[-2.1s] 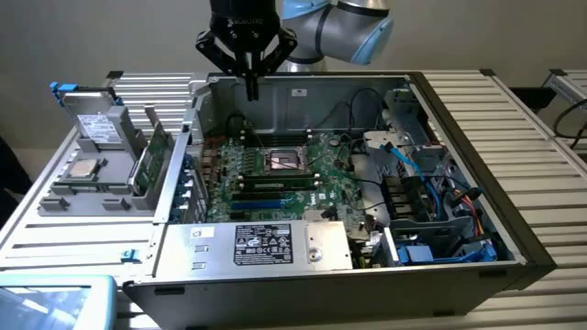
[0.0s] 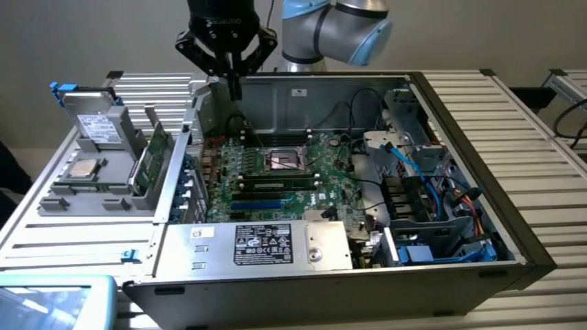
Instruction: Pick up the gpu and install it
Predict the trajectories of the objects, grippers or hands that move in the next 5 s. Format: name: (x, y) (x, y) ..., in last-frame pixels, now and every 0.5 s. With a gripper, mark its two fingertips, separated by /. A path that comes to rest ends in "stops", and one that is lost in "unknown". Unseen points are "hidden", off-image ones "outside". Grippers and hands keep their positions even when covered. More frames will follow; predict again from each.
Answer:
gripper: (237, 96)/(236, 96) (222, 95)/(220, 95) (207, 95)/(206, 95) (192, 94)/(191, 94) (178, 94)/(177, 94) (164, 95)/(163, 95) (150, 97)/(149, 97) (137, 101)/(135, 101) (123, 103)/(121, 103) (110, 106)/(109, 106) (111, 109)/(109, 109)

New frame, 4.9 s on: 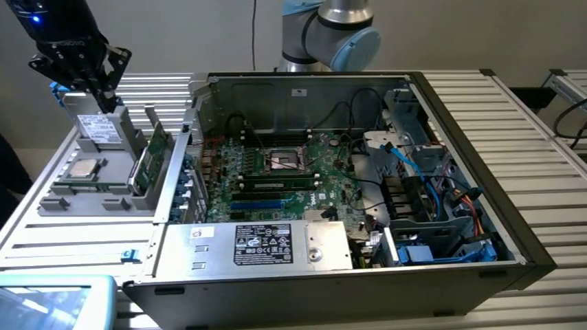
gripper: (111, 109)/(109, 109) (111, 109)/(109, 109) (111, 109)/(109, 109) (111, 109)/(109, 109) (118, 109)/(102, 110) (125, 110)/(99, 112) (127, 115)/(102, 116) (129, 120)/(105, 120) (131, 124)/(108, 124) (134, 129)/(110, 128) (135, 133)/(112, 132)

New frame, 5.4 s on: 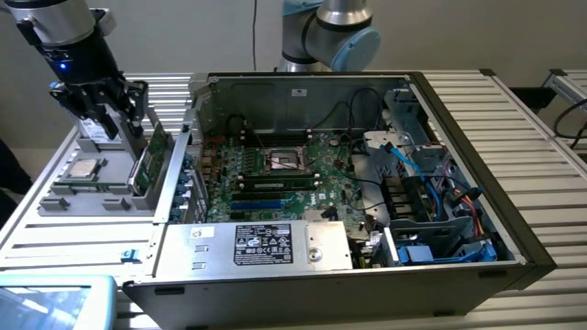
gripper: (138, 135)/(115, 135) (141, 137)/(118, 137) (143, 139)/(120, 139) (144, 143)/(122, 143) (145, 147)/(123, 147) (146, 151)/(125, 151) (149, 153)/(127, 154) (151, 155)/(130, 156) (153, 158)/(132, 159) (155, 161)/(134, 161) (157, 163)/(136, 164)

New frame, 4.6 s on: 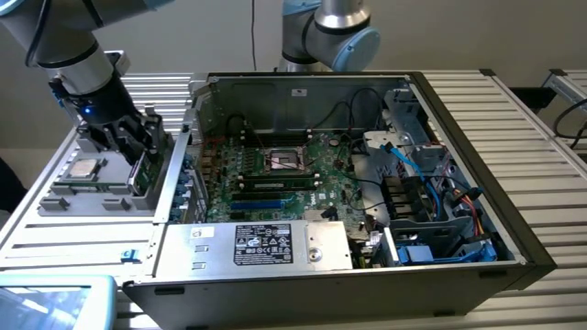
green graphics card: (149, 159) (149, 159) (149, 159) (149, 159) (149, 159) (149, 159) (148, 157) (145, 154) (143, 151) (140, 147) (138, 144)
gripper: (155, 161)/(135, 162) (157, 163)/(137, 164) (157, 164)/(137, 165) (158, 164)/(137, 165) (158, 164)/(137, 165) (154, 165)/(142, 165) (153, 165)/(143, 166) (152, 163)/(142, 163) (149, 157)/(139, 157) (146, 153)/(136, 153) (141, 150)/(131, 150)

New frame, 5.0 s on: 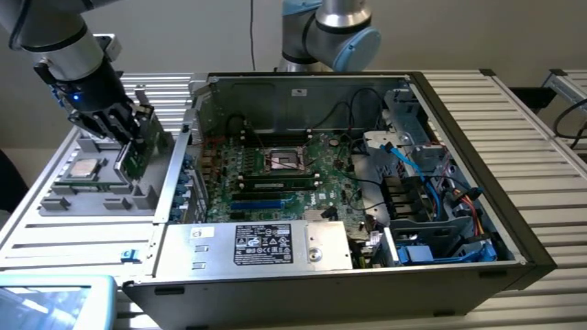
green graphics card: (138, 144) (133, 136) (128, 127) (124, 118) (120, 107) (117, 97) (114, 87) (116, 76) (123, 68) (135, 66) (146, 67)
gripper: (141, 150)/(131, 150) (137, 143)/(127, 143) (132, 133)/(121, 133) (127, 123)/(116, 124) (123, 113)/(112, 113) (118, 102)/(106, 102) (116, 91)/(104, 91) (122, 80)/(109, 80) (129, 68)/(116, 67) (142, 64)/(128, 63) (155, 64)/(142, 64)

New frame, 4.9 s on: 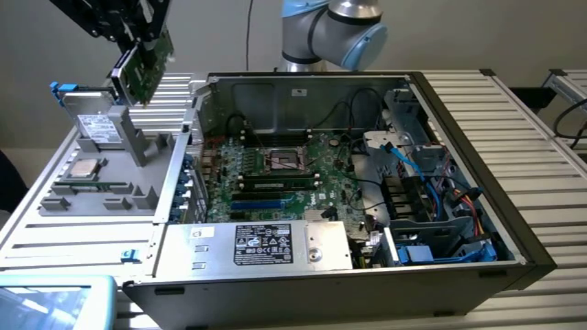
green graphics card: (143, 66) (157, 69) (171, 72) (185, 75) (200, 78) (214, 82) (227, 86) (241, 87) (255, 87) (267, 87) (279, 89)
gripper: (153, 64)/(139, 64) (165, 66)/(151, 65) (179, 67)/(165, 67) (196, 69)/(181, 68) (210, 71)/(196, 70) (225, 74)/(210, 73) (239, 77)/(224, 76) (254, 78)/(240, 77) (265, 79)/(251, 79) (276, 81)/(261, 81) (286, 83)/(272, 83)

